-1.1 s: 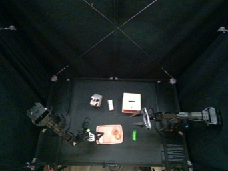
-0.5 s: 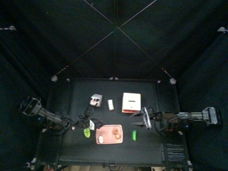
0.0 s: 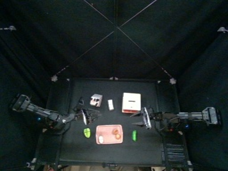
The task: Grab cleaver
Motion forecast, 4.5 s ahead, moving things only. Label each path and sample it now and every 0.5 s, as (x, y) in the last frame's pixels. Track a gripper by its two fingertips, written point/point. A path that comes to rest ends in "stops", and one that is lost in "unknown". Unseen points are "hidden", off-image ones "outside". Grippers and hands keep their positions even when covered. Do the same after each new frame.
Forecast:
left gripper: (100, 112)/(102, 115) (95, 107)/(98, 110) (90, 102)/(95, 106) (85, 98)/(92, 101) (89, 98)/(96, 101) (91, 98)/(98, 101) (91, 97)/(98, 100) (92, 97)/(98, 100) stops

